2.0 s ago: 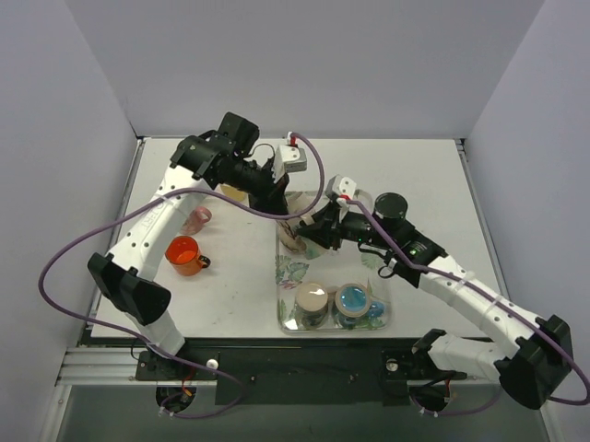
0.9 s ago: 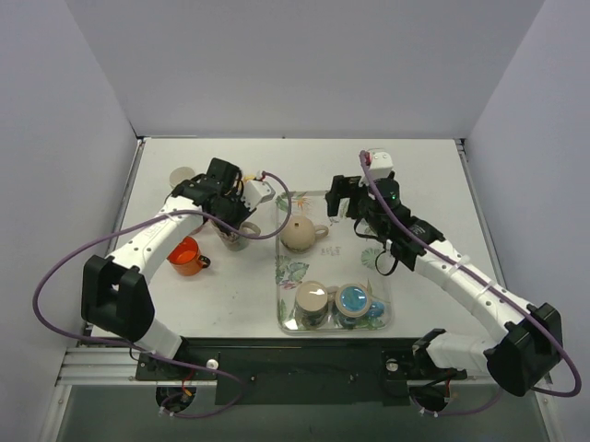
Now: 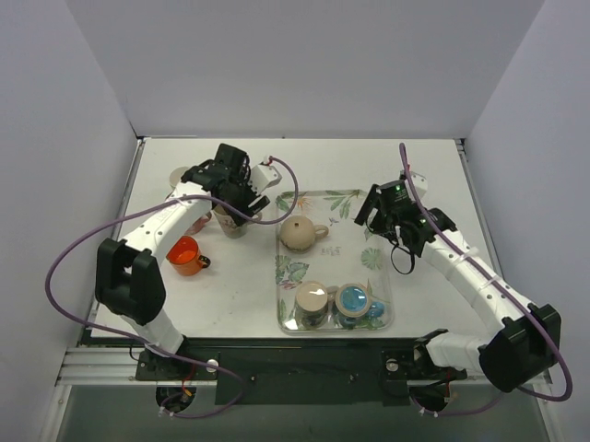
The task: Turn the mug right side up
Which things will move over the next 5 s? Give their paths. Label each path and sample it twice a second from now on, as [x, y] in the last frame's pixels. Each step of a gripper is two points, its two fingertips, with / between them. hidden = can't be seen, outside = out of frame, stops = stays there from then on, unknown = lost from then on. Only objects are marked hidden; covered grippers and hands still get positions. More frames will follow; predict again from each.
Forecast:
round tan mug: [301, 233] [301, 233] [303, 236] [308, 239] [312, 237] [309, 228] [301, 218] [295, 220] [292, 218] [261, 207] [234, 254]
robot's left gripper: [235, 201]/[248, 220] [229, 186]/[246, 208] [227, 189]/[243, 212] [227, 192]/[243, 214] [231, 191]/[247, 213] [241, 178]/[257, 199] [262, 179]/[268, 204] [280, 202]/[280, 219] [287, 222]/[287, 222] [268, 202]/[268, 202] [238, 268]/[238, 268]
robot's right gripper: [361, 218]/[392, 232] [321, 222]/[335, 242] [317, 225]/[323, 237] [317, 222]/[320, 225] [314, 215]/[318, 216] [306, 205]/[310, 203] [298, 201]/[301, 197] [296, 208]/[298, 203] [299, 204]/[302, 199] [299, 212]/[322, 190] [325, 202]/[358, 192]

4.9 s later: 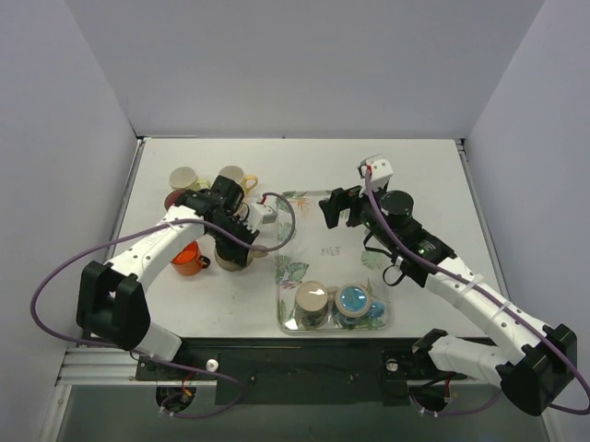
blue mug with yellow interior: [356, 305] [356, 305] [356, 305] [356, 305] [354, 306] [352, 307] [361, 280] [362, 263] [351, 243] [342, 229] [330, 223]
robot's left gripper: [244, 263]/[244, 263] [236, 268]/[236, 268] [239, 266]/[240, 268] [237, 266]/[240, 270] [236, 252]/[246, 268] [236, 250]/[246, 266] [239, 238]/[250, 254] [248, 221]/[258, 237] [273, 208]/[282, 225] [310, 206]/[316, 222] [322, 216]/[324, 225]
robot's right gripper: [320, 202]/[353, 190] [364, 191]/[395, 198] [380, 249]/[404, 271] [382, 289]/[394, 316] [372, 296]/[382, 317] [368, 296]/[370, 302] [376, 267]/[380, 272] [368, 251]/[374, 253] [357, 234]/[363, 233] [345, 218]/[350, 216] [341, 216]/[346, 214]

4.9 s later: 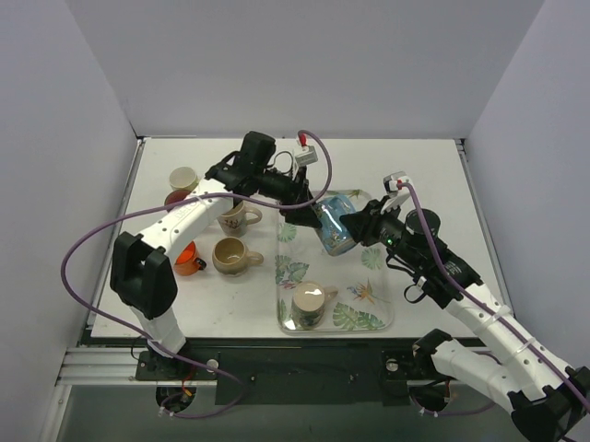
blue mug with yellow interior: [336, 224] [298, 216] [261, 208] [217, 217] [191, 268] [177, 296] stops
tall beige patterned mug: [310, 304] [310, 304] [310, 304] [310, 304] [310, 304] [310, 304] [310, 304] [310, 304] [309, 304] [318, 303] [329, 295]
robot's left gripper: [321, 213]/[323, 225] [319, 224]/[319, 224] [266, 197]/[266, 197] [202, 218]/[202, 218] [183, 284]/[183, 284] [177, 307]/[177, 307] [178, 301]/[180, 305] [174, 244]/[189, 268] [198, 235]/[212, 257] [204, 234]/[218, 257] [208, 233]/[222, 256]
robot's right gripper: [341, 216]/[347, 215] [343, 215]/[350, 212] [329, 204]/[359, 200] [329, 201]/[361, 198] [337, 204]/[370, 205] [362, 207]/[398, 217] [393, 214]/[423, 238] [360, 275]/[374, 293] [329, 278]/[342, 297] [319, 277]/[322, 283] [313, 270]/[316, 273]

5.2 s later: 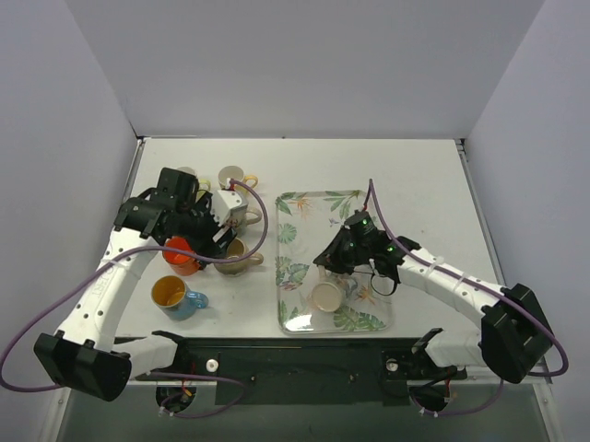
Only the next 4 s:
tall beige patterned mug: [332, 291] [337, 280] [333, 262] [323, 256] [320, 261] [272, 271] [236, 284] [229, 281] [228, 281]
robot's left gripper: [212, 233]/[226, 255] [231, 228]/[244, 250] [273, 217]/[279, 243] [301, 222]/[297, 251] [303, 261]/[303, 261] [267, 266]/[267, 267] [231, 289]/[231, 290] [231, 272]/[242, 297] [163, 168]/[196, 180]
robot's right gripper: [315, 262]/[317, 264] [317, 263]/[319, 263] [312, 265]/[314, 262] [308, 268]/[308, 264] [311, 275]/[311, 270] [319, 259]/[340, 227] [321, 253]/[345, 223] [323, 246]/[350, 218] [384, 205]/[420, 213]

